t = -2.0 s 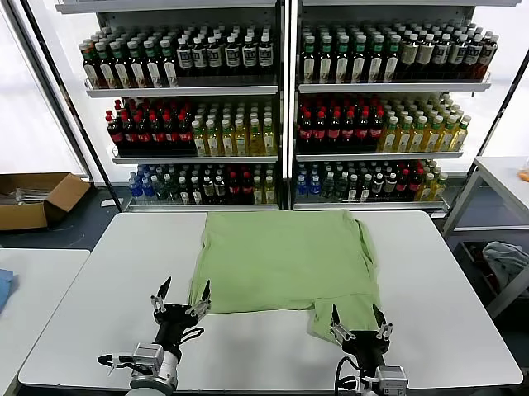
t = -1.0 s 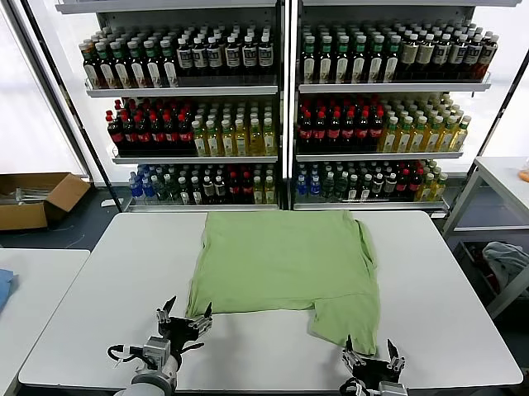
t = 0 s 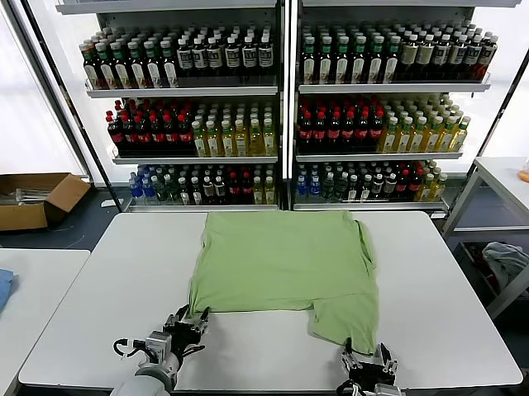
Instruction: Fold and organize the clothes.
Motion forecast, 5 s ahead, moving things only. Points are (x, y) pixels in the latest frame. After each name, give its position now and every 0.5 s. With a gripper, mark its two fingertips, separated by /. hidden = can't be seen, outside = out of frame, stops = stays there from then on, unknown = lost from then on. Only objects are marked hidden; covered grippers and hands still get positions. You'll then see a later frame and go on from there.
green polo shirt: (288, 262) (288, 262) (288, 262) (286, 252) (284, 243) stops
robot's left gripper: (186, 308)/(206, 311) (198, 315)/(200, 315) (199, 305)/(201, 306) (197, 274)/(199, 274) (202, 248)/(203, 248) (206, 238)/(208, 238) (203, 235)/(215, 235) (191, 244)/(218, 245) (185, 252)/(214, 255) (188, 258)/(210, 260) (196, 264)/(201, 264)
robot's right gripper: (381, 348)/(352, 343) (369, 344)/(362, 343) (368, 319)/(366, 319) (370, 280)/(367, 279) (364, 237)/(362, 237) (357, 222)/(355, 222) (359, 222)/(343, 220) (378, 238)/(348, 233) (390, 257)/(359, 251) (385, 264)/(356, 260) (376, 271)/(364, 269)

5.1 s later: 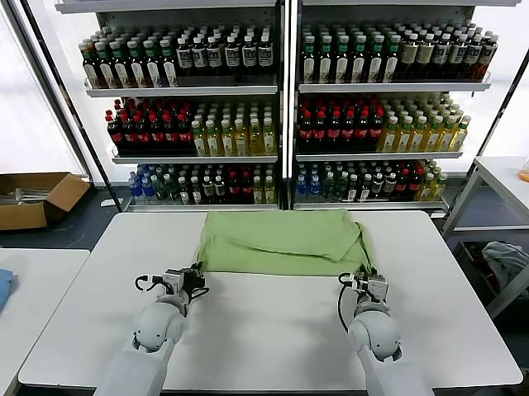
green polo shirt: (283, 241) (284, 246) (290, 266) (298, 295) stops
robot's left gripper: (198, 264)/(200, 265) (197, 266)/(199, 267) (192, 283)/(193, 283) (192, 329)/(194, 329) (180, 323)/(204, 327) (182, 271)/(218, 280) (193, 243)/(222, 250) (196, 238)/(222, 244) (196, 242)/(222, 249) (194, 244)/(219, 251) (205, 250)/(217, 253)
robot's right gripper: (374, 272)/(366, 271) (371, 276)/(369, 275) (389, 294)/(386, 294) (402, 329)/(395, 328) (444, 321)/(411, 313) (424, 252)/(386, 251) (388, 220)/(358, 226) (369, 208)/(342, 215) (362, 215)/(336, 221) (353, 224)/(328, 228) (344, 230)/(330, 232)

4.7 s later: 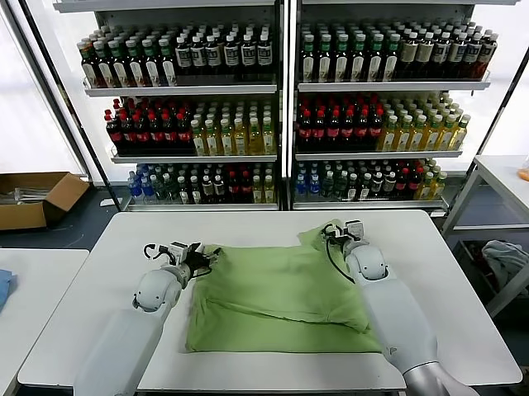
green polo shirt: (298, 295) (296, 295) (296, 295) (295, 299) (295, 304) (294, 309) (295, 315) stops
robot's left gripper: (198, 245)/(219, 251) (210, 254)/(216, 256) (215, 253)/(216, 253) (211, 241)/(213, 242) (207, 251)/(209, 251) (209, 272)/(210, 272) (211, 282)/(212, 283) (207, 282)/(214, 285) (189, 275)/(214, 285) (184, 284)/(215, 290) (189, 295)/(215, 297)
robot's right gripper: (349, 226)/(326, 230) (341, 234)/(332, 236) (340, 232)/(338, 232) (346, 214)/(344, 214) (352, 232)/(350, 232) (370, 261)/(367, 261) (380, 289)/(378, 289) (385, 301)/(380, 301) (408, 298)/(381, 299) (419, 289)/(380, 289) (420, 285)/(381, 284)

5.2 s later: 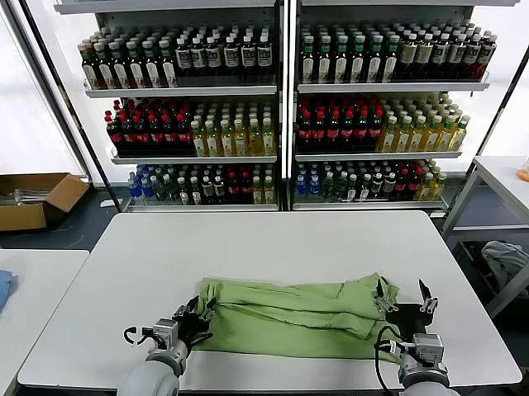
green polo shirt: (296, 318) (232, 310) (168, 302) (117, 295) (149, 299) (159, 301) (166, 300) (172, 301) (179, 303) stops
robot's left gripper: (195, 299)/(214, 301) (200, 300)/(202, 300) (134, 281)/(136, 281) (32, 252)/(34, 252) (119, 262)/(121, 262) (172, 265)/(174, 266) (193, 273)/(195, 273) (205, 279)/(209, 279) (226, 289)/(245, 287) (169, 266)/(198, 263) (134, 268)/(165, 267)
robot's right gripper: (423, 283)/(383, 281) (427, 276)/(387, 274) (423, 266)/(383, 265) (420, 266)/(381, 264) (430, 276)/(390, 272) (431, 288)/(391, 283) (430, 294)/(390, 290) (427, 296)/(387, 291) (424, 294)/(385, 290) (415, 289)/(377, 286) (408, 284)/(370, 282)

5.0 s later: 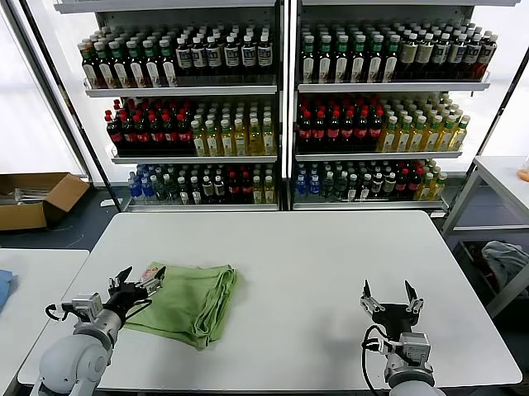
green polo shirt: (179, 303) (179, 303) (179, 303) (180, 303) (143, 296) (113, 288) (147, 287) (180, 286) (203, 286) (210, 290) (216, 294)
robot's left gripper: (134, 268)/(165, 267) (131, 279)/(161, 277) (131, 288)/(159, 285) (142, 291)/(154, 290) (140, 285)/(142, 284) (61, 261)/(64, 261) (83, 245)/(86, 245) (196, 267)/(198, 268) (231, 252)/(245, 254) (200, 250)/(232, 253) (167, 263)/(200, 270)
robot's right gripper: (408, 284)/(370, 282) (407, 285)/(369, 282) (407, 285)/(368, 283) (405, 283)/(367, 281) (407, 281)/(369, 280) (400, 278)/(363, 277) (406, 282)/(368, 280) (414, 294)/(375, 291) (402, 297)/(365, 295) (359, 286)/(326, 284) (305, 285)/(275, 283)

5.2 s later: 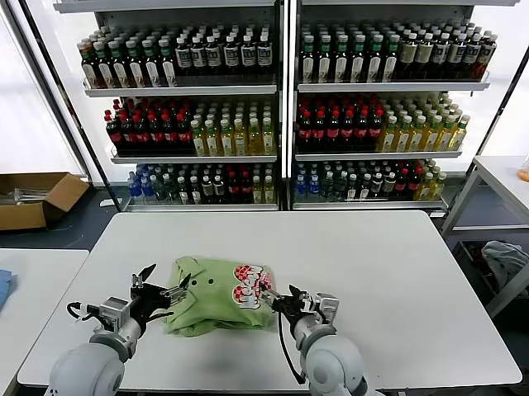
green polo shirt: (218, 295) (218, 295) (218, 295) (220, 296) (222, 296) (222, 296) (222, 296) (237, 297) (269, 297) (294, 295) (294, 295)
robot's left gripper: (158, 266)/(191, 274) (159, 277)/(191, 287) (167, 287)/(198, 298) (164, 282)/(196, 292) (167, 279)/(199, 288) (167, 282)/(199, 291) (167, 283)/(199, 291) (165, 282)/(198, 289) (171, 277)/(204, 285) (172, 279)/(205, 286) (177, 284)/(210, 291)
robot's right gripper: (294, 286)/(265, 283) (274, 294)/(255, 291) (274, 300)/(257, 297) (281, 298)/(279, 298) (303, 289)/(301, 289) (290, 301)/(273, 301) (279, 307)/(258, 308) (275, 308)/(271, 308) (318, 302)/(316, 302) (359, 291)/(345, 294) (343, 288)/(310, 296)

